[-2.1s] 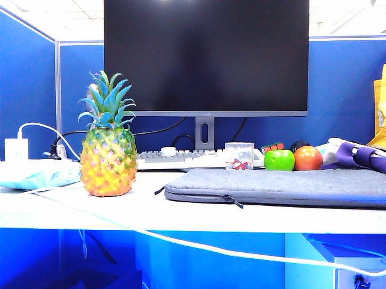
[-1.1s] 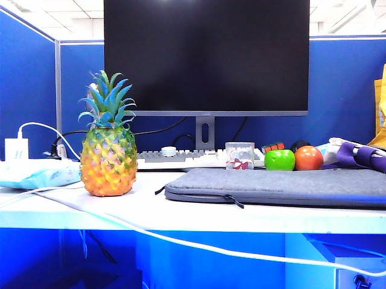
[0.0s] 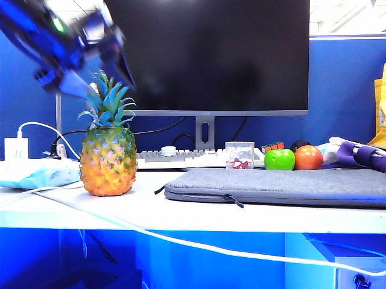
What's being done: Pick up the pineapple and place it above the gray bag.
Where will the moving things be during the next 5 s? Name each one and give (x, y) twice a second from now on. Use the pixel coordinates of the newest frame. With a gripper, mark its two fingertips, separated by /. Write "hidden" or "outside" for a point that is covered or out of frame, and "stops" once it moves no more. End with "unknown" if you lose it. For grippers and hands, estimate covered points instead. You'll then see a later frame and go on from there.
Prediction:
pineapple: (109, 142) (116, 141) (122, 141) (138, 129) (169, 74) (231, 98) (274, 130) (271, 133) (265, 133) (256, 134) (247, 133)
robot's left gripper: (108, 99)/(142, 87) (128, 105)/(130, 105) (136, 104)/(138, 104) (147, 82)/(148, 82) (163, 23)/(165, 22) (252, 47)/(253, 46) (286, 93)/(288, 92) (270, 96)/(305, 79) (260, 102)/(292, 86) (253, 100)/(284, 86) (228, 100)/(258, 89)

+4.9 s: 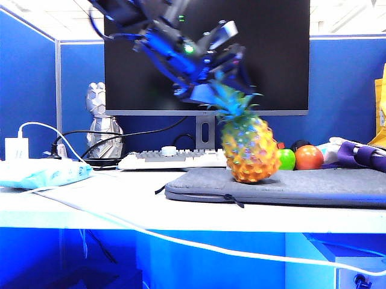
pineapple: (244, 133) (255, 134) (259, 134) (266, 133) (267, 133) (264, 133) stops
robot's left gripper: (232, 102)/(262, 90) (254, 92)/(285, 78) (255, 91)/(288, 78) (262, 77)/(296, 58) (266, 77)/(301, 58) (246, 61)/(279, 43) (229, 64)/(261, 47) (153, 47)/(183, 32) outside outside/(12, 7) outside
robot's right gripper: outside outside outside/(361, 14) (341, 1)/(367, 33) (341, 1)/(367, 33) (341, 1)/(367, 33) (341, 1)/(366, 33) outside/(365, 32) outside outside outside

